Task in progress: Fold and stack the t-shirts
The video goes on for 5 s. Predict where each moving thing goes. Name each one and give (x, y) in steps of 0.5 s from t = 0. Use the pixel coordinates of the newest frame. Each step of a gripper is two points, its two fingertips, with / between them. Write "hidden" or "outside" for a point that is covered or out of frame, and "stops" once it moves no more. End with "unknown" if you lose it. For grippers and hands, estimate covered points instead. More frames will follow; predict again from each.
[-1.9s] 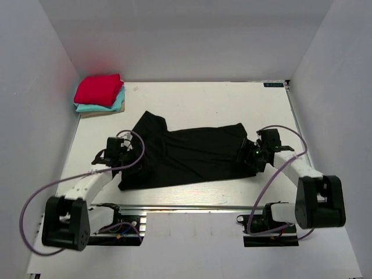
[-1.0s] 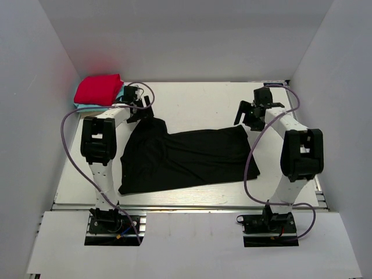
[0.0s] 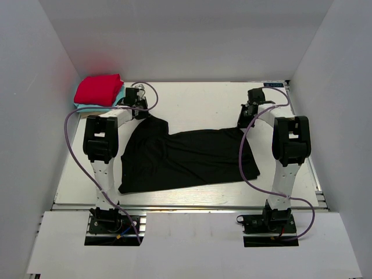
black t-shirt: (184, 158) (186, 152) (190, 146) (194, 145) (196, 150) (195, 151) (196, 151) (196, 151) (197, 142) (191, 139) (192, 138)
robot's left gripper: (150, 116)/(150, 116) (149, 104)/(149, 104) (152, 102)/(152, 102) (148, 122)/(148, 122) (148, 158)/(148, 158) (143, 174)/(155, 171) (139, 158)/(153, 155) (151, 156)/(163, 151) (163, 112)/(174, 106) (183, 94)/(192, 90) (180, 91)/(190, 87)
robot's right gripper: (238, 127)/(238, 127) (244, 115)/(244, 115) (246, 105)/(246, 105) (250, 107)/(250, 107) (251, 117)/(251, 117) (249, 132)/(259, 136) (248, 123)/(264, 129) (223, 133)/(238, 134) (219, 154)/(233, 157) (199, 195)/(210, 187) (195, 178)/(208, 169)

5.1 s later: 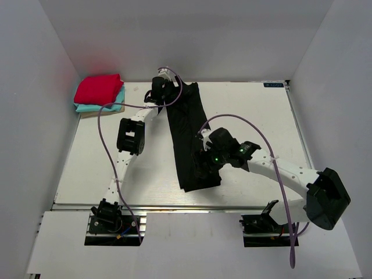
black t-shirt: (192, 138) (192, 138) (191, 138) (191, 140) (191, 142) (191, 142) (191, 142) (192, 146) (190, 148) (188, 144) (187, 135)
robot's left gripper: (179, 90)/(190, 87) (171, 54)/(184, 54) (151, 97)/(167, 96) (143, 113)/(160, 111) (161, 136)/(175, 135) (170, 178)/(185, 181) (182, 188)/(189, 190) (181, 196)/(185, 196) (179, 201)/(179, 201) (185, 181)/(185, 181) (178, 156)/(178, 156)
robot's right gripper: (195, 174)/(208, 166) (194, 177)/(209, 172) (188, 185)/(201, 178) (188, 194)/(200, 183) (202, 182)/(218, 174) (215, 180)/(231, 177) (215, 185)/(215, 185) (220, 191)/(220, 191) (215, 192)/(215, 192) (207, 172)/(207, 172) (208, 152)/(208, 152)

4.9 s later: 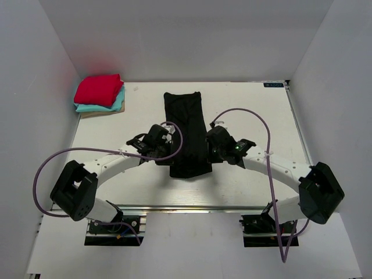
black t-shirt: (187, 137) (187, 130) (187, 127) (186, 124) stops
robot's left gripper: (176, 165)/(176, 165) (173, 139)/(173, 139) (170, 132)/(170, 132) (171, 123)/(171, 123) (158, 108)/(171, 103) (153, 134)/(167, 130) (143, 152)/(158, 147) (142, 156)/(158, 151) (149, 154)/(163, 151) (162, 150)/(175, 149) (170, 149)/(173, 149)
robot's right gripper: (208, 158)/(208, 158) (207, 131)/(207, 131) (209, 124)/(209, 124) (206, 119)/(206, 119) (201, 107)/(213, 108) (185, 127)/(197, 123) (181, 134)/(193, 131) (175, 115)/(188, 112) (186, 115)/(200, 113) (205, 140)/(219, 141) (203, 145)/(208, 146)

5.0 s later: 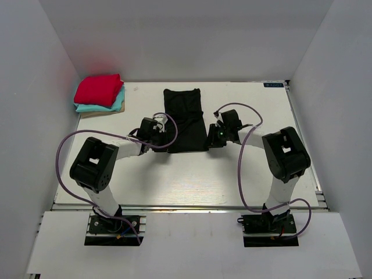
black t-shirt: (185, 122) (187, 132) (186, 148) (187, 143) (185, 136) (182, 132) (181, 131) (181, 131) (178, 128) stops
robot's left gripper: (170, 149)/(173, 149) (174, 156)/(174, 156) (172, 160)/(172, 160) (170, 138)/(170, 138) (166, 128)/(166, 128) (162, 124)/(162, 124) (157, 116)/(171, 111) (167, 122)/(179, 119) (163, 122)/(175, 118) stops
robot's right gripper: (204, 146)/(206, 146) (209, 153)/(209, 153) (215, 151)/(215, 151) (210, 130)/(210, 130) (206, 117)/(206, 117) (196, 111)/(199, 111) (193, 107)/(205, 107) (186, 113)/(195, 113) (184, 109)/(193, 112) (185, 99)/(195, 99) (179, 128)/(186, 130)

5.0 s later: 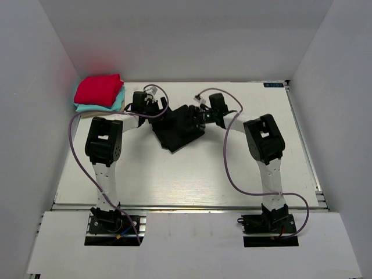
black t-shirt: (178, 128) (180, 125) (182, 129) (182, 130) (185, 129) (185, 125) (162, 111) (128, 95) (107, 87) (100, 85) (101, 90)
robot's left gripper: (163, 119)/(175, 115) (168, 111)/(178, 109) (160, 99)/(173, 98) (156, 129)/(170, 125) (166, 134)/(177, 132) (175, 127)/(175, 127) (158, 84)/(158, 84) (121, 79)/(121, 79) (96, 75)/(96, 75) (81, 73)/(86, 75) (71, 73)/(90, 75)
robot's right gripper: (179, 128)/(186, 130) (181, 132)/(188, 134) (182, 118)/(191, 115) (202, 123)/(217, 122) (212, 127)/(229, 128) (219, 127)/(236, 127) (225, 126)/(242, 127) (225, 121)/(243, 122) (216, 120)/(233, 121) (210, 119)/(227, 121) (210, 118)/(226, 120)

